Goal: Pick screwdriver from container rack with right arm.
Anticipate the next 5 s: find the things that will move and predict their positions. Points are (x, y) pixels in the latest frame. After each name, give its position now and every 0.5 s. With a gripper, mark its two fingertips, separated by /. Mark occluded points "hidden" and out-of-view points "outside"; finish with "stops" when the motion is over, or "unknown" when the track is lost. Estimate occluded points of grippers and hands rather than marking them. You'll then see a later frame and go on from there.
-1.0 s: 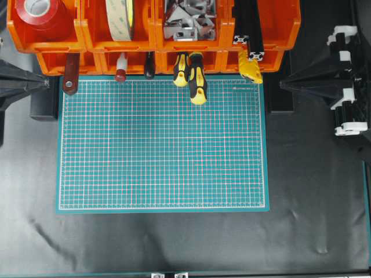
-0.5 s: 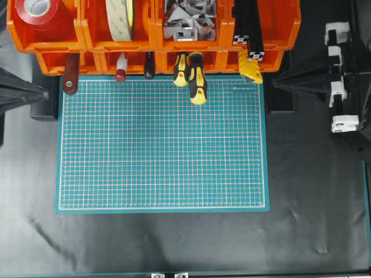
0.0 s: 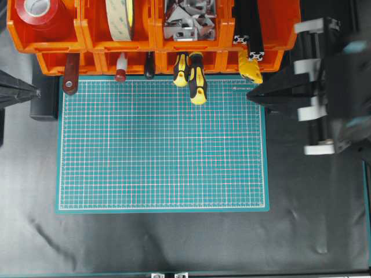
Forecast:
large yellow and black screwdriver: (196, 53) (196, 53) (196, 53) (196, 53) (196, 53) (196, 53) (196, 53) (202, 56) (218, 72) (235, 106) (239, 158)
robot's left gripper: (40, 90)/(40, 95) (44, 94)/(43, 98) (44, 94)/(43, 99) (45, 95)/(44, 99) (45, 95)/(44, 99) (45, 95)/(45, 100) (45, 96)/(45, 100) (45, 96)/(45, 100) (46, 96)/(45, 101) (45, 97)/(45, 101) (28, 90)/(28, 94)
robot's right gripper: (250, 100)/(248, 92) (233, 113)/(233, 107) (227, 127)/(227, 123) (218, 121)/(214, 97) (201, 119)/(196, 91) (198, 103)/(195, 74) (196, 99)/(195, 83) (206, 96)/(207, 81) (237, 120)/(237, 107) (263, 147)/(266, 136) (271, 212)/(276, 203)

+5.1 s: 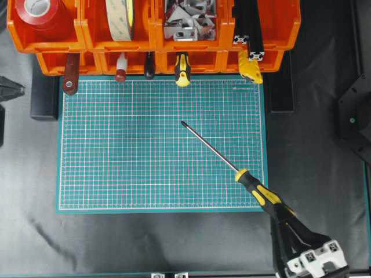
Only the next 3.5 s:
large yellow and black screwdriver: (238, 171) (202, 164) (167, 132) (161, 140) (154, 149) (147, 157) stops
robot's right gripper: (271, 216)/(275, 208) (230, 200)/(232, 190) (193, 166)/(196, 150) (189, 170)/(191, 152) (184, 173)/(185, 155) (186, 183)/(188, 149) (194, 172)/(199, 138) (213, 158)/(220, 122)

